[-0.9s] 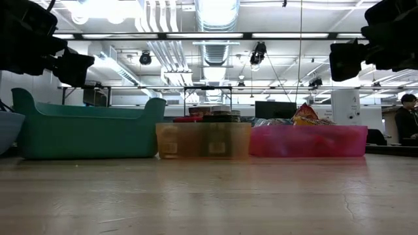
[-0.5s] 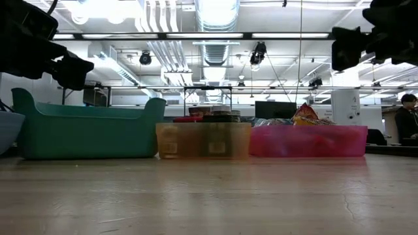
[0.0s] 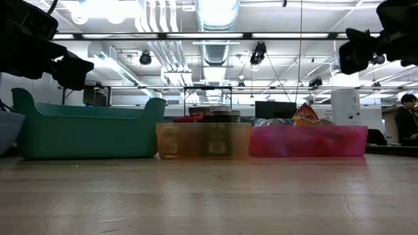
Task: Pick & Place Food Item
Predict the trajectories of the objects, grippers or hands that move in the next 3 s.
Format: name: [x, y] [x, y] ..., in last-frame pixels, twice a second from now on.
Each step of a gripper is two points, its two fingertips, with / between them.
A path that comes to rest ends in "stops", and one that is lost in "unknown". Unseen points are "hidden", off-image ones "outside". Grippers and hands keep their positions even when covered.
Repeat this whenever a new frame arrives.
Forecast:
robot's right gripper: [379, 13]/[347, 32] [376, 22]/[346, 45] stops

